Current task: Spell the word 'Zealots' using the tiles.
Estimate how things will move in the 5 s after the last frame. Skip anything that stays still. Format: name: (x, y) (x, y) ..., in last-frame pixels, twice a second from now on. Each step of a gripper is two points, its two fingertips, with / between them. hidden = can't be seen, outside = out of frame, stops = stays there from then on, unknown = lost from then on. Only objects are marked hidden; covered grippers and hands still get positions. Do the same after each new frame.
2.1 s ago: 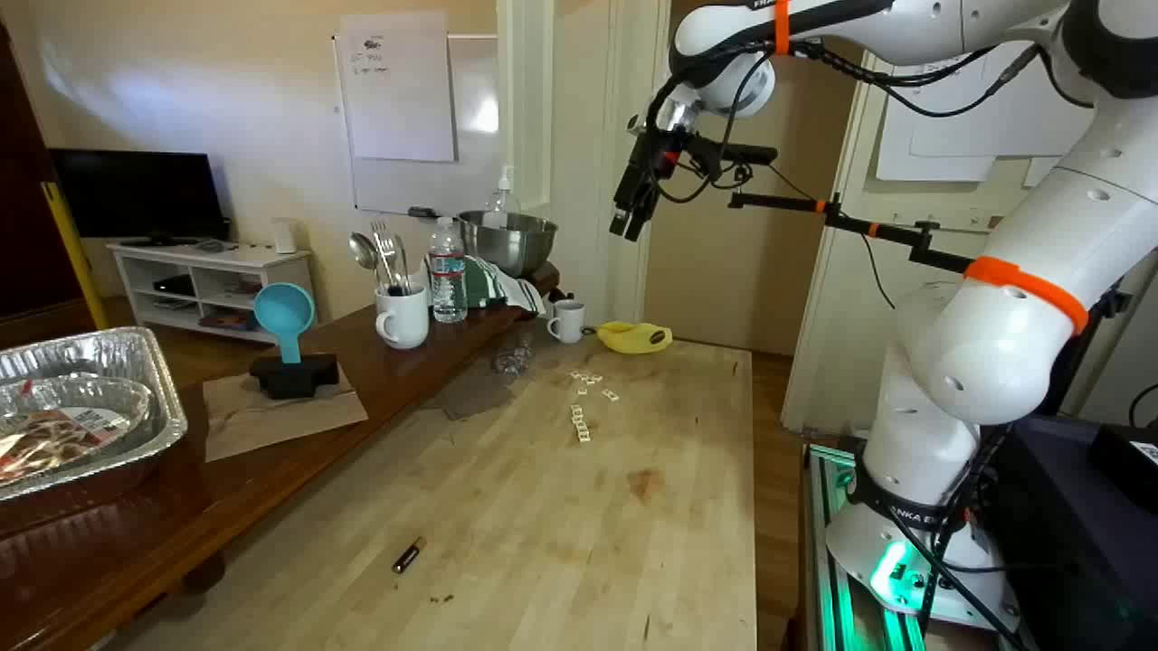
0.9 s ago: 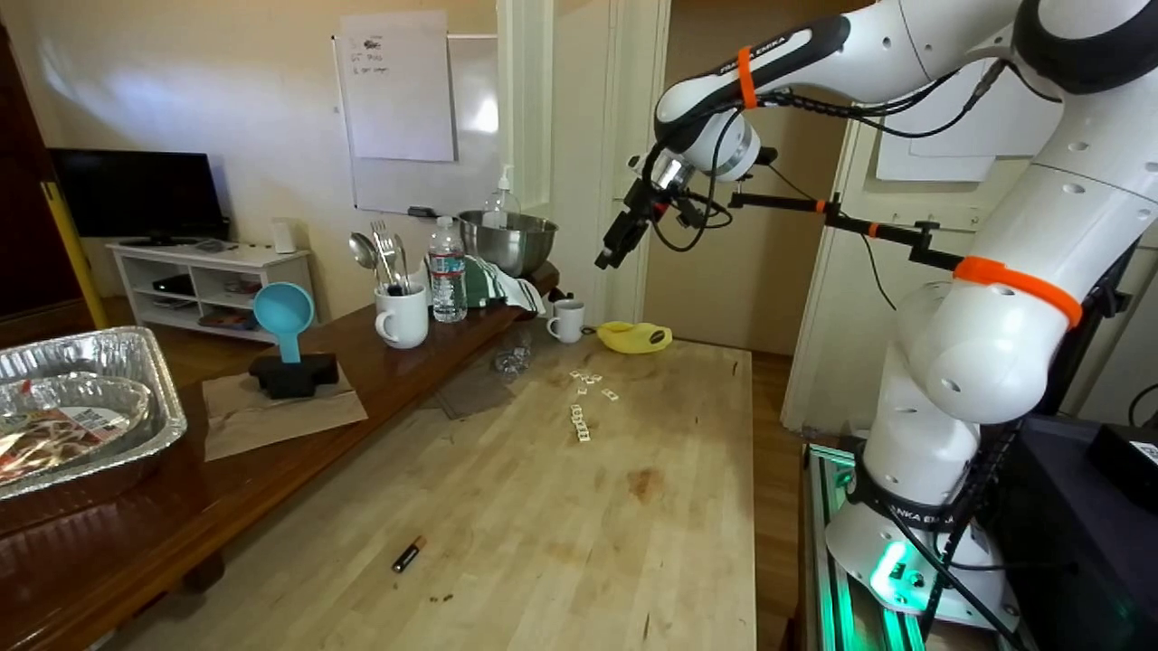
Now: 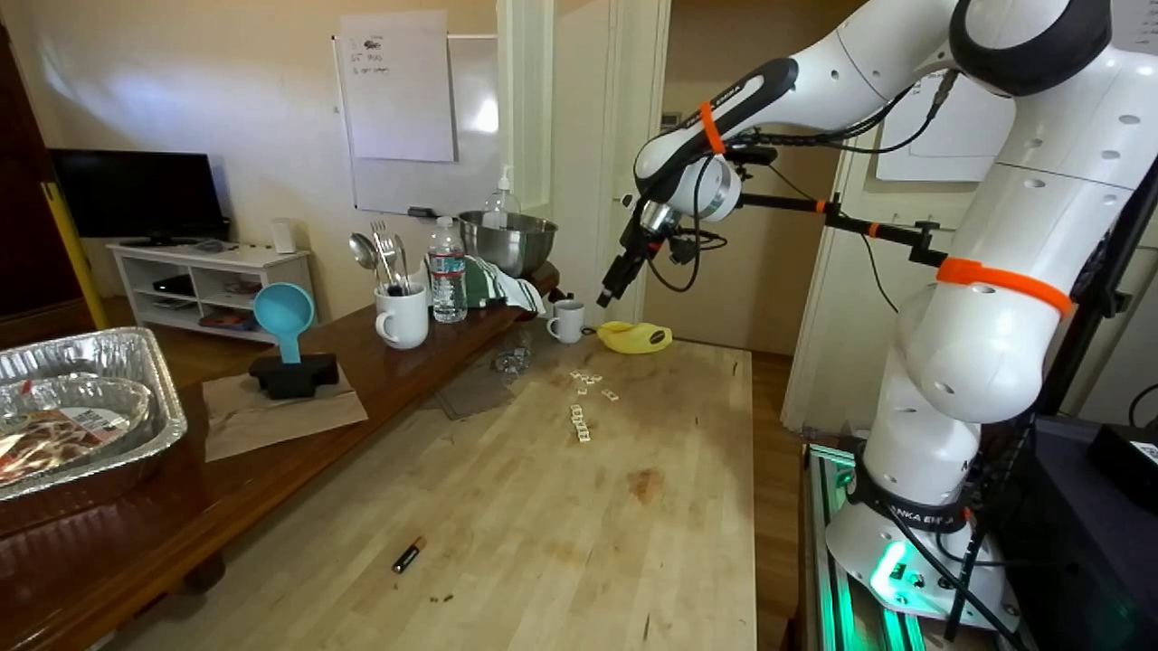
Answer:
cream letter tile: (584, 376) (584, 376) (584, 376) (584, 376) (584, 376) (582, 378) (577, 382) (574, 386) (580, 390) (591, 394) (599, 396)
gripper: (615, 298)/(603, 306) (607, 339)/(595, 351) (591, 359)/(585, 365) (585, 370)/(585, 370) (585, 374)/(585, 374) (583, 375)/(583, 375) (577, 378)/(577, 378) (575, 382)/(575, 382) (577, 387)/(577, 387) (595, 393)/(595, 393) (601, 394)/(601, 394)

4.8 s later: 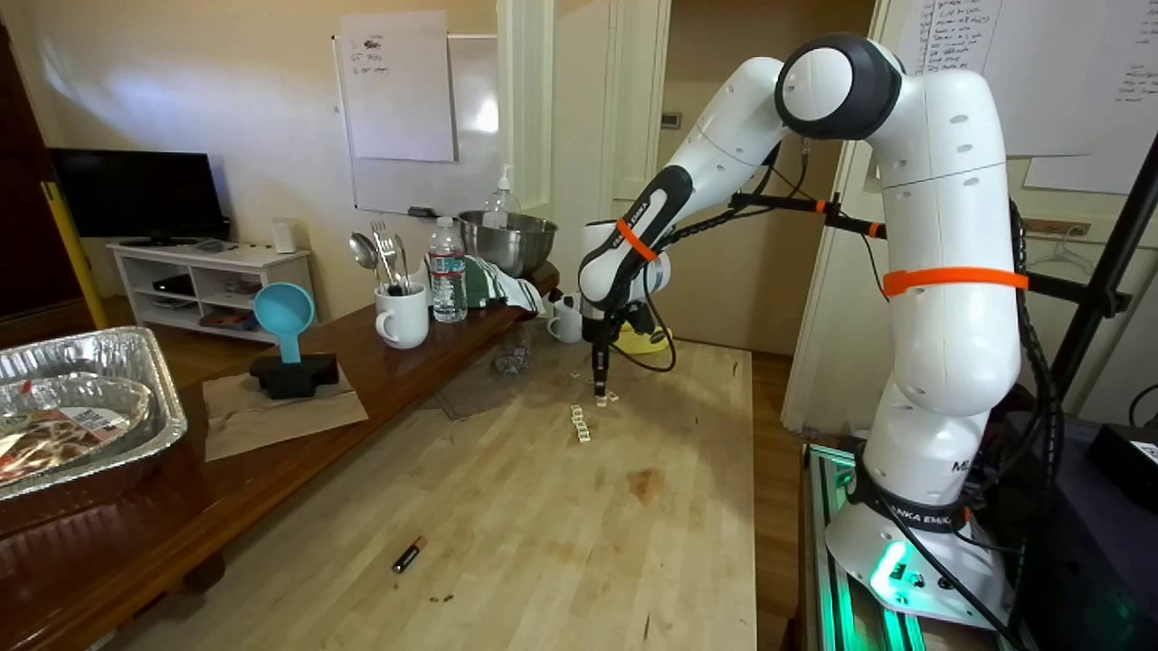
cream letter tile: (599, 396) (599, 396) (588, 398) (575, 400) (573, 402) (572, 403) (573, 404) (575, 407) stops
gripper: (601, 394)/(601, 394) (601, 394)/(601, 394) (589, 395)/(589, 395) (575, 398)/(575, 398) stops

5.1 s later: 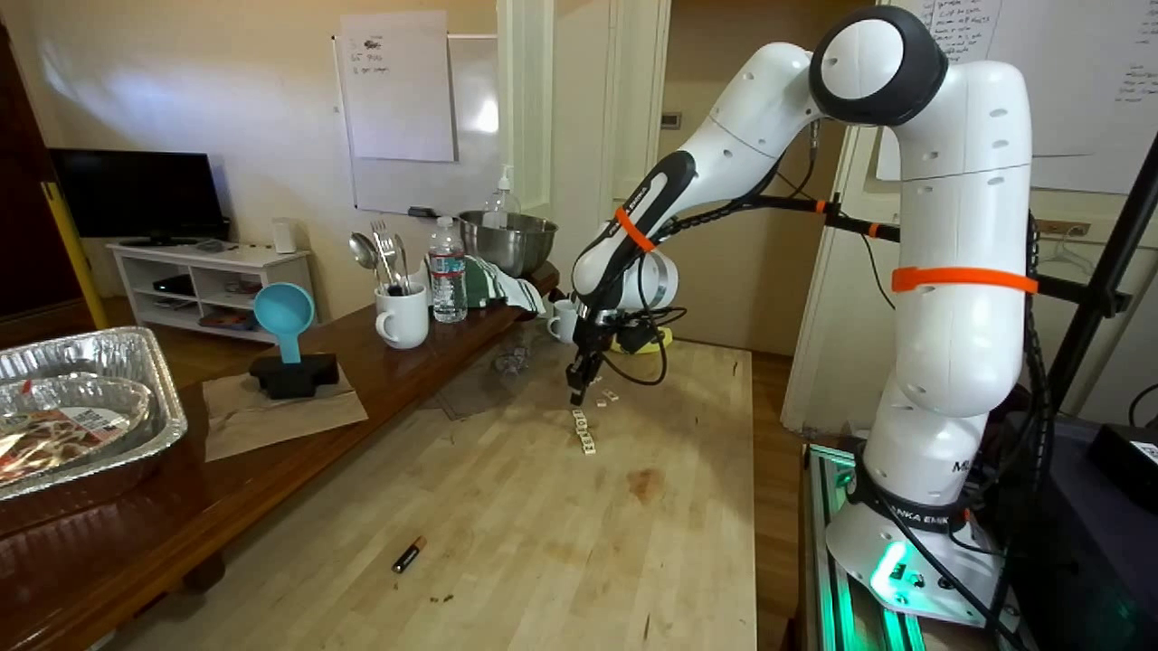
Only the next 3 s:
gripper: (577, 404)/(577, 404) (580, 401)/(580, 401) (586, 408)/(587, 417) (590, 405)/(597, 424) (591, 401)/(601, 421) stops

